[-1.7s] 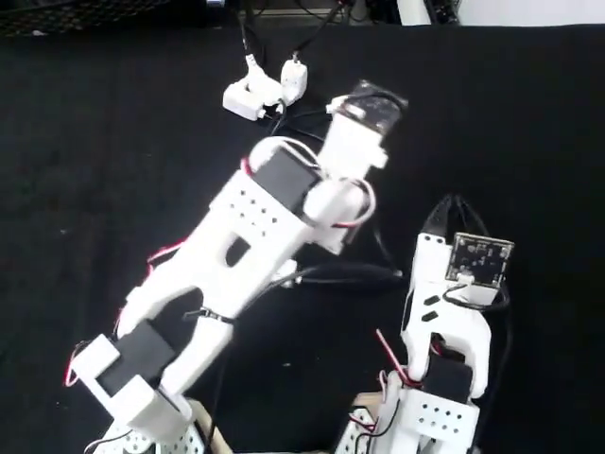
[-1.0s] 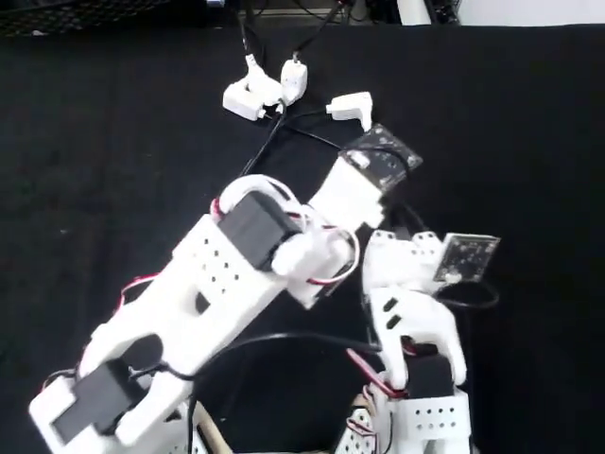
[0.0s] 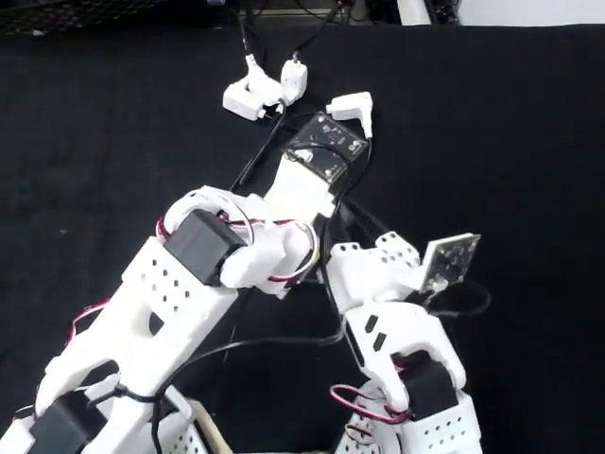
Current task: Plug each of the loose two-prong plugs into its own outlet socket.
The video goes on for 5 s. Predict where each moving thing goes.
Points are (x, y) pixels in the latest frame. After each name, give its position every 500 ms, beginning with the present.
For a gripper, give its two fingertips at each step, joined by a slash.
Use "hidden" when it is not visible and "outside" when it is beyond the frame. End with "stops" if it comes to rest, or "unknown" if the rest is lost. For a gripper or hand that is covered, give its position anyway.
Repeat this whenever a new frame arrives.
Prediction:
left gripper: (250, 269)/(261, 276) (252, 273)/(264, 281) (255, 278)/(266, 286) (257, 282)/(268, 289) (257, 282)/(268, 289) (256, 280)/(267, 287) (250, 269)/(261, 276) (253, 276)/(264, 283) (254, 280)/(265, 288) stops
right gripper: (335, 207)/(346, 199) (342, 201)/(358, 193) (349, 196)/(370, 186) (354, 193)/(376, 184) (346, 202)/(363, 196) (337, 212)/(349, 208) (322, 221)/(333, 218) (337, 208)/(349, 203) (341, 206)/(354, 201) (334, 214)/(345, 211) (329, 220)/(340, 217)

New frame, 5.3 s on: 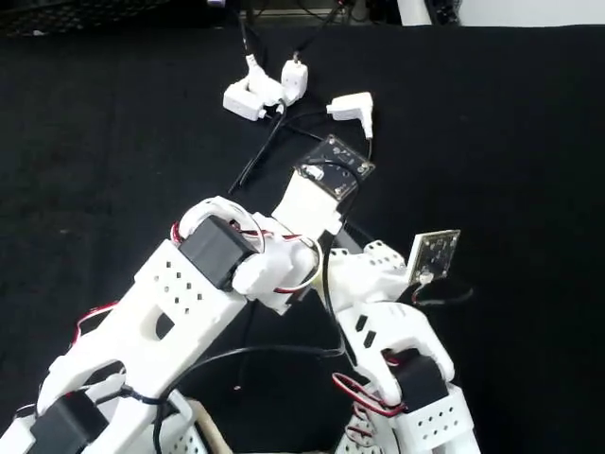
white plug with black cord: hidden hidden (233, 284) (257, 260) (266, 257) (266, 263) (264, 268) (266, 261) (263, 247) (261, 243) (255, 251)
left gripper: (250, 282)/(261, 289) (248, 276)/(259, 283) (231, 278)/(242, 286) (251, 255)/(262, 265) (259, 252)/(270, 262) (259, 258)/(270, 268) (259, 267)/(268, 269) (261, 266)/(268, 256) (259, 252)/(266, 242) (256, 248)/(264, 238) (251, 256)/(259, 246)
right gripper: (328, 220)/(339, 218) (367, 202)/(402, 205) (383, 215)/(421, 223) (382, 219)/(420, 228) stops

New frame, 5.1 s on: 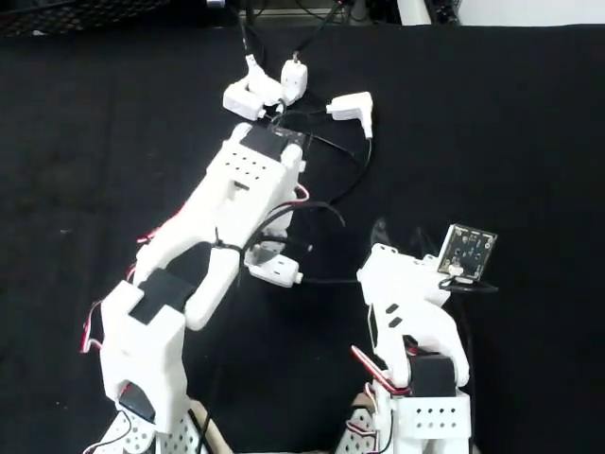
white plug with black cord: (254, 253) (260, 257) (265, 259) (264, 256) (264, 257) (263, 262) (262, 263) (263, 261) (268, 255) stops
left gripper: (251, 258)/(258, 248) (256, 261)/(263, 251) (260, 264)/(267, 253) (259, 261)/(267, 251) (259, 262)/(267, 251) (258, 267)/(266, 256) (257, 267)/(265, 257) (258, 264)/(268, 256) (259, 256)/(276, 256) (247, 252)/(302, 260) (171, 223)/(241, 217)
right gripper: (381, 219)/(419, 228) (381, 219)/(419, 228) (381, 219)/(419, 228) (381, 219)/(419, 228) (381, 219)/(419, 228) (381, 219)/(419, 228) (381, 219)/(419, 228) (381, 219)/(419, 228) (381, 219)/(419, 228) (379, 221)/(418, 228) (333, 245)/(367, 237)

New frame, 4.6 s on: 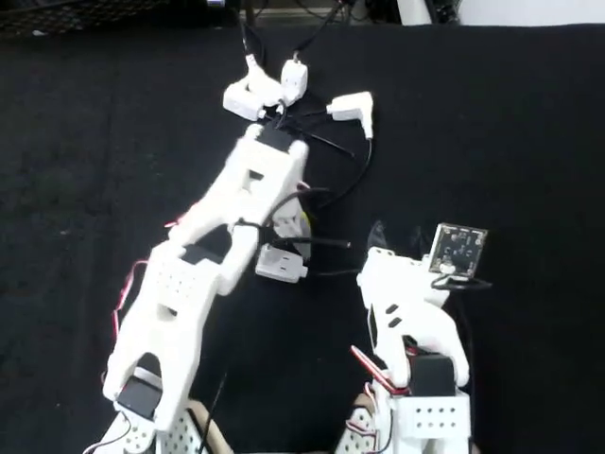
left gripper: (244, 252)/(308, 261) (153, 216)/(224, 205) (83, 238)/(149, 202) (110, 275)/(153, 236) stops
right gripper: (379, 221)/(418, 228) (321, 250)/(354, 240) (266, 283)/(300, 252) (266, 299)/(285, 259) (276, 278)/(297, 240) (277, 281)/(295, 244) (282, 288)/(293, 251) (283, 281)/(291, 251) (283, 267)/(289, 243) (283, 253)/(285, 230) (268, 267)/(267, 242)

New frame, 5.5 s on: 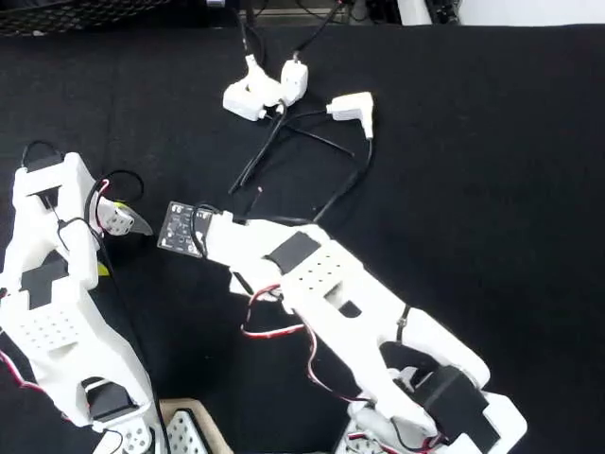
white outlet socket with black cord: hidden hidden hidden hidden (295, 253) (300, 255) (305, 257) (308, 258) (311, 257) (311, 257) (315, 253)
right gripper: (274, 276)/(267, 253) (275, 276)/(268, 252) (278, 272)/(276, 251) (282, 260)/(292, 247) (286, 249)/(308, 244) (290, 250)/(313, 247) (294, 251)/(318, 250) (297, 250)/(322, 252) (299, 247)/(324, 255) (300, 247)/(324, 256) (302, 244)/(329, 249)

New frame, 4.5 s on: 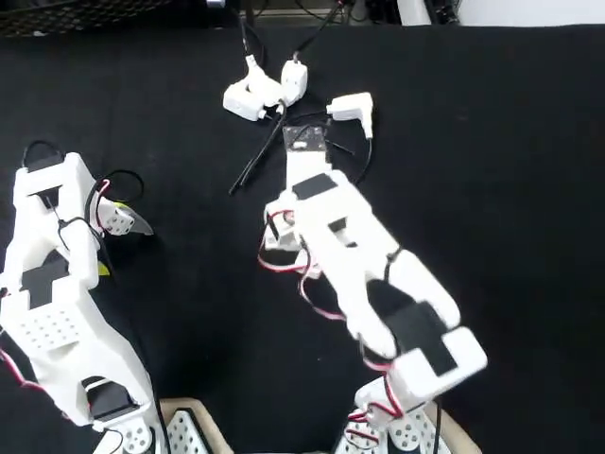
white plug with black cord: hidden (315, 260) (309, 249) hidden hidden (319, 148) (343, 151) (360, 165) stops
white outlet socket with black cord: (311, 257) (315, 253) (311, 240) hidden hidden (317, 138) (331, 135) (342, 144) stops
left gripper: (111, 275)/(153, 235) (111, 275)/(153, 235) (111, 275)/(153, 235) (111, 275)/(153, 235) (111, 275)/(153, 235) (111, 275)/(153, 235) (111, 275)/(153, 235) (111, 275)/(153, 235) (115, 278)/(159, 238) (125, 284)/(172, 248) (135, 290)/(185, 257)
right gripper: (300, 247)/(324, 256) (302, 244)/(329, 249) (298, 219)/(326, 223) (297, 164)/(325, 167) (301, 142)/(331, 144) (308, 106)/(344, 106) (389, 96)/(427, 98) (443, 97)/(480, 106) (489, 159)/(522, 173) (447, 210)/(480, 221) (405, 262)/(438, 270)

